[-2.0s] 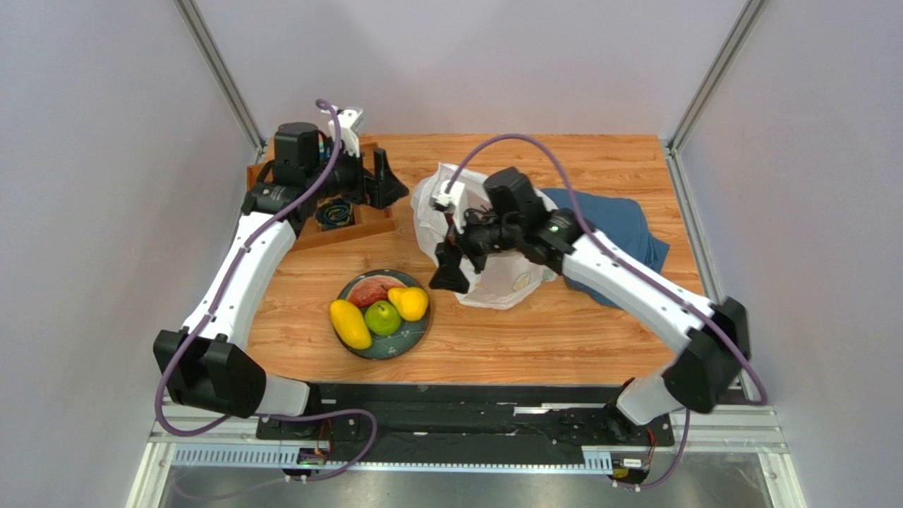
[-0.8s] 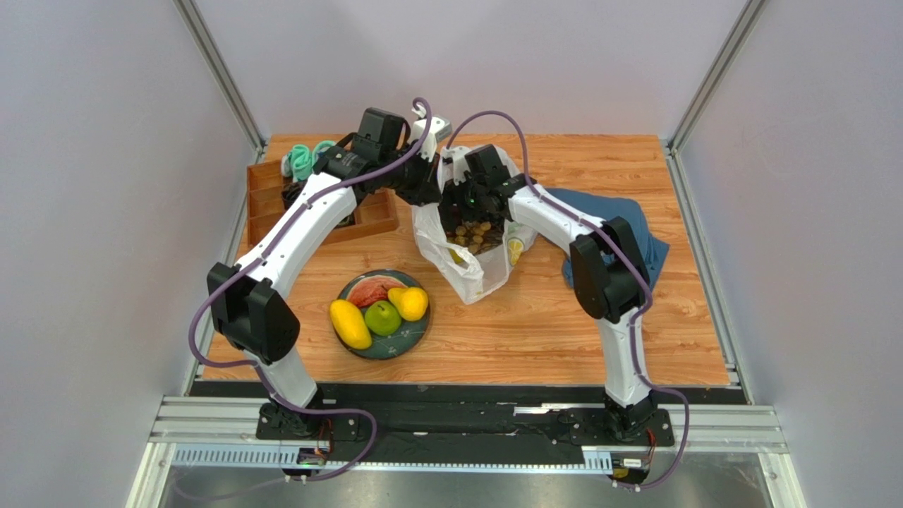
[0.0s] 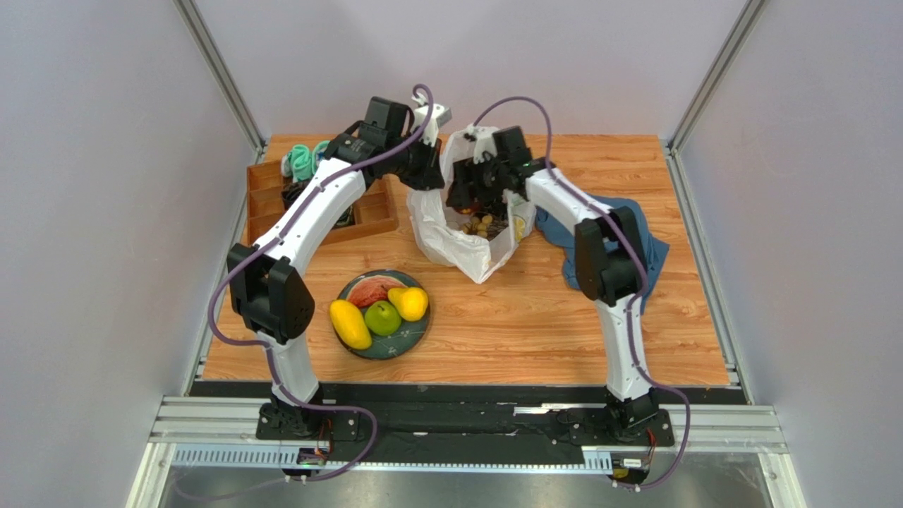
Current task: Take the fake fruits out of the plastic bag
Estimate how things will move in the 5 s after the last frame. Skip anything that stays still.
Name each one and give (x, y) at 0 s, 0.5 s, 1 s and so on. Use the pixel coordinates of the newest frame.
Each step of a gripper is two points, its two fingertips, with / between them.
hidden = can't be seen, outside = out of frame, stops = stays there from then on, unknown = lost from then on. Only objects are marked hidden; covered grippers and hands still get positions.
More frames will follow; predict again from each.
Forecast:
white plastic bag: (470, 210) (468, 184) (470, 192) (470, 192) (470, 192) (470, 192) (470, 192) (470, 194) (470, 203) (472, 222) (463, 226)
dark red apple: (464, 206) (480, 221) (423, 305) hidden (402, 329) stops
tan longan bunch: (483, 223) hidden (474, 217) (474, 217) (474, 217) (474, 217) (474, 217) (472, 219) (467, 223) hidden (473, 240)
dark grape bunch: (498, 222) hidden (491, 203) (491, 203) (491, 203) (491, 203) (491, 203) (491, 203) hidden hidden hidden
robot's left gripper: (442, 184)/(442, 184) (437, 138)/(457, 144) (373, 137)/(409, 155) (343, 177)/(380, 191) (341, 177)/(378, 191) (347, 180)/(382, 194) (351, 182)/(385, 195) (374, 163)/(406, 171) (428, 185)/(438, 189) (409, 215)/(409, 215) (407, 224)/(407, 224)
robot's right gripper: (449, 203)/(470, 196) (473, 244)/(485, 224) (429, 318)/(420, 281) (423, 343)/(405, 310) (422, 343)/(404, 314) (421, 339)/(401, 303) (432, 330)/(417, 290) (462, 226)/(479, 194) (460, 219)/(474, 207) (459, 246)/(473, 233) (428, 249)/(448, 231)

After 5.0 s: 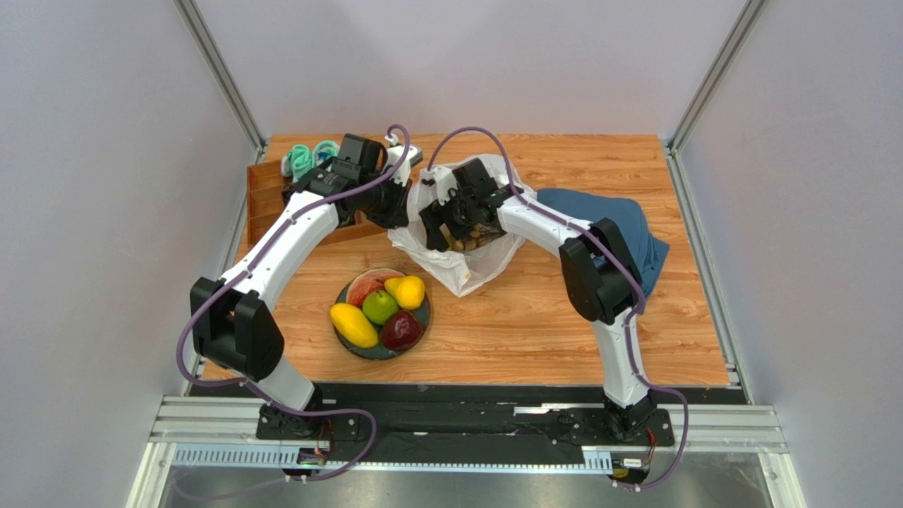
white plastic bag: (463, 226) (459, 226) (460, 223) (460, 224) (458, 225) (457, 222) (466, 216) (481, 203) (463, 208) (479, 236) (478, 234)
yellow-green starfruit: hidden (432, 231) (436, 221) (432, 225) (432, 229) hidden hidden hidden (491, 226) (436, 244) (417, 277)
tan longan bunch: (473, 240) (471, 241) (473, 237) (474, 234) (469, 232) (464, 229) hidden hidden (484, 227) (500, 249) hidden
robot's left gripper: (407, 224)/(407, 224) (407, 222)/(407, 222) (408, 213)/(408, 213) (411, 214)/(411, 214) (415, 216)/(415, 216) (415, 221)/(415, 221) (423, 213)/(423, 213) (420, 176)/(420, 176) (399, 179)/(403, 182) (365, 130)/(402, 149) (298, 160)/(341, 171)
robot's right gripper: (429, 248)/(450, 229) (436, 243)/(438, 241) (450, 219)/(460, 207) (438, 236)/(452, 215) (430, 227)/(431, 197) (436, 247)/(426, 220) (462, 240)/(461, 216) (499, 221)/(514, 200) (498, 235)/(513, 214) (445, 256)/(451, 226) (426, 301)/(436, 281)

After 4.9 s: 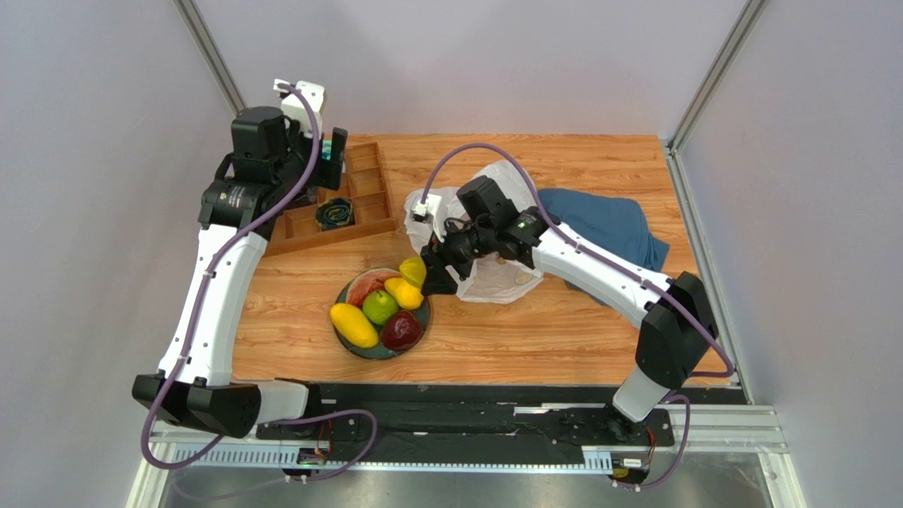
yellow-green starfruit: (415, 271) (423, 297) (419, 314) (421, 316) (419, 317) (416, 317) (416, 317) (413, 315) stops
robot's left gripper: (298, 150)/(342, 162) (298, 176)/(340, 187) (304, 183)/(345, 193) (314, 185)/(352, 195) (320, 187)/(358, 197) (325, 188)/(361, 197) (325, 187)/(362, 196) (327, 188)/(363, 197) (327, 188)/(363, 197) (327, 187)/(364, 196) (360, 192)/(391, 205)
robot's right gripper: (423, 291)/(431, 270) (430, 316)/(441, 299) (423, 332)/(433, 316) (417, 332)/(426, 316) (415, 333)/(429, 309) (432, 329)/(445, 301) (437, 330)/(444, 312) (434, 330)/(440, 316) (428, 326)/(433, 317) (430, 337)/(442, 309) (452, 305)/(462, 268)

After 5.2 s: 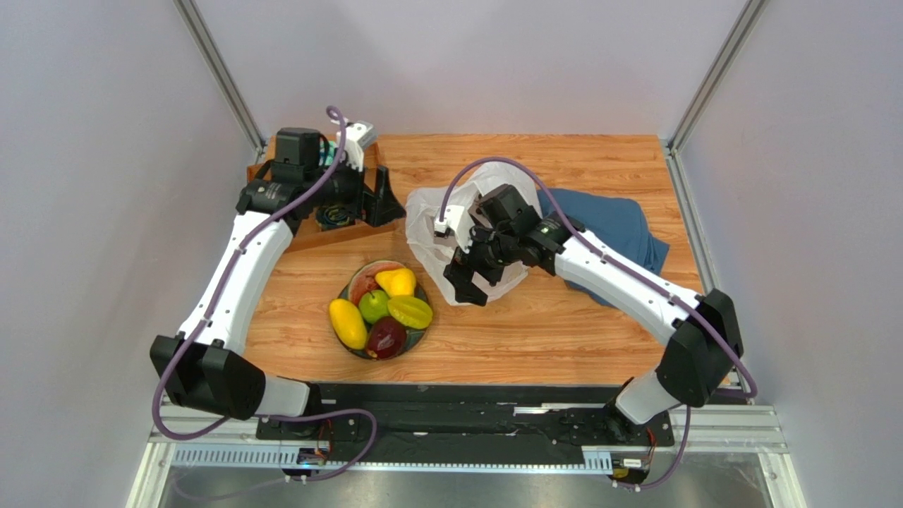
tan longan bunch: hidden (492, 246) (498, 244) (498, 230) (457, 255) (402, 285) (387, 288) (390, 297) stops
robot's left gripper: (378, 198)/(406, 212) (408, 209)/(424, 218) (418, 213)/(418, 213) (419, 203)/(419, 203) (401, 175)/(430, 192) (294, 162)/(340, 182) (265, 216)/(315, 232) (272, 225)/(319, 237) (283, 221)/(327, 233) (328, 189)/(362, 201) (393, 186)/(420, 202)
robot's right gripper: (458, 299)/(471, 263) (492, 255)/(510, 236) (495, 246)/(506, 233) (492, 231)/(497, 223) (465, 248)/(469, 240) (394, 288)/(395, 276) (379, 290)/(382, 281) (371, 304)/(374, 295) (363, 305)/(379, 268) (450, 251)/(470, 220) (477, 247)/(491, 219)

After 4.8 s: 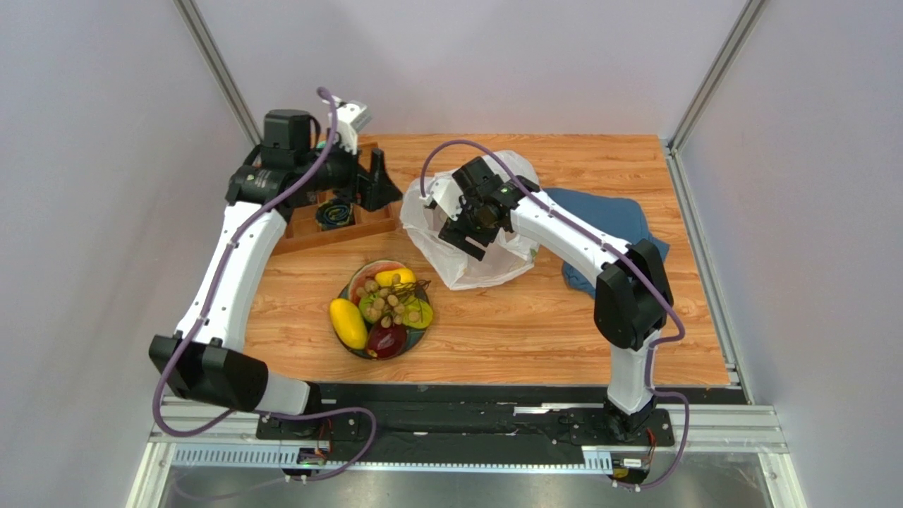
white plastic bag: (473, 222) (475, 216) (478, 209) (475, 195) (480, 194) (479, 195) (477, 189) stops
dark grape bunch: hidden hidden (492, 199) (485, 186) (484, 190) (477, 189) (426, 225) (363, 268) (356, 283) stops
robot's left gripper: (373, 179)/(402, 195) (405, 191)/(433, 204) (429, 190)/(429, 190) (433, 186)/(433, 186) (430, 187)/(430, 187) (435, 168)/(436, 168) (370, 136)/(407, 152) (311, 163)/(353, 175) (297, 171)/(341, 181) stops
robot's right gripper: (473, 252)/(487, 224) (495, 232)/(508, 204) (512, 212)/(525, 187) (494, 195)/(503, 176) (491, 191)/(492, 188) (486, 166)/(487, 163) (442, 216)/(443, 213) (372, 260)/(372, 257) (365, 276)/(364, 272) (368, 279)/(367, 274) (371, 281)/(371, 259)

